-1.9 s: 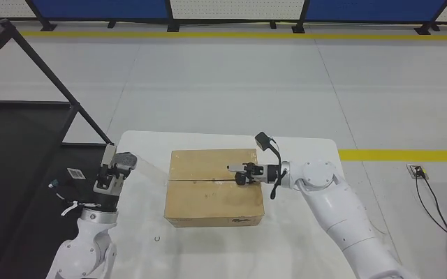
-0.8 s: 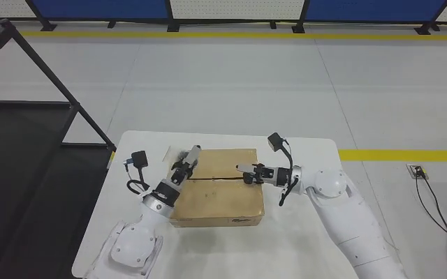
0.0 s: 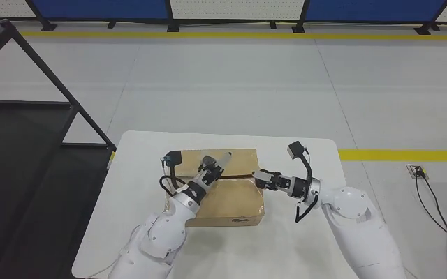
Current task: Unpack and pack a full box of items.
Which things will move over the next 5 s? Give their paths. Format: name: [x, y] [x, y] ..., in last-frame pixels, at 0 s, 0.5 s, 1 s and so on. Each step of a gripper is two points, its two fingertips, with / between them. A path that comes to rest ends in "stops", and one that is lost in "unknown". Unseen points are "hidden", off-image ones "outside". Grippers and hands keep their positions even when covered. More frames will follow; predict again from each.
clear packing tape strip: [193, 164] [197, 171] [201, 173] [204, 175] [207, 177] stops
robot's left gripper: [211, 160]/[230, 154] [221, 162]/[243, 158] [228, 163]/[252, 160] [234, 161]/[259, 159] [146, 146]/[146, 140] [108, 172]/[101, 166] [105, 172]/[97, 164] [97, 180]/[87, 172] [100, 188]/[91, 180] [99, 191]/[89, 183] [103, 186]/[94, 178]
robot's right gripper: [254, 174]/[257, 178] [258, 176]/[261, 180] [264, 178]/[265, 181] [271, 180]/[270, 180] [250, 168]/[249, 169] [224, 163]/[233, 175] [212, 166]/[224, 178] [190, 170]/[208, 181] [166, 171]/[189, 181] [149, 169]/[175, 179] [152, 169]/[177, 179]

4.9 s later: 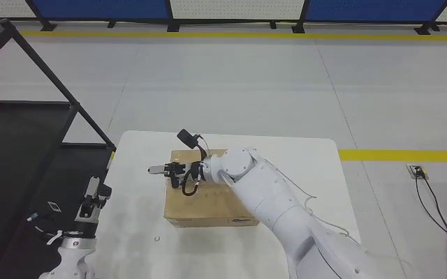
robot's left gripper: [102, 187]/[94, 179] [109, 181]/[103, 172] [119, 177]/[115, 168] [126, 175]/[125, 166] [129, 175]/[129, 167] [131, 176]/[130, 167] [128, 177]/[127, 168] [125, 178]/[122, 168] [116, 181]/[111, 171] [105, 188]/[96, 178] [104, 192]/[95, 183]
robot's right gripper: [149, 170]/[175, 181] [169, 169]/[191, 181] [192, 164]/[209, 178] [208, 163]/[221, 176] [219, 167]/[227, 177] [230, 178]/[237, 186] [232, 172]/[241, 185] [226, 168]/[237, 182] [198, 170]/[215, 182] [173, 172]/[194, 184] [156, 171]/[178, 182]

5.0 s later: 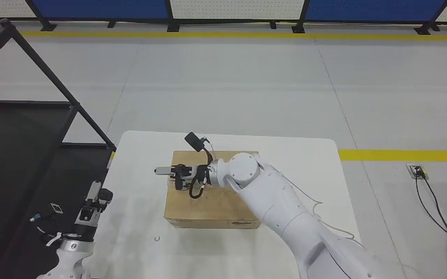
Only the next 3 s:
robot's left gripper: [104, 192]/[95, 183] [107, 190]/[99, 182] [117, 190]/[112, 184] [126, 190]/[123, 185] [130, 188]/[128, 184] [135, 187]/[134, 183] [136, 184]/[136, 180]
robot's right gripper: [156, 171]/[178, 182] [152, 175]/[176, 187] [168, 168]/[187, 181] [179, 169]/[194, 180] [191, 167]/[205, 177] [215, 170]/[230, 184] [237, 166]/[249, 182]

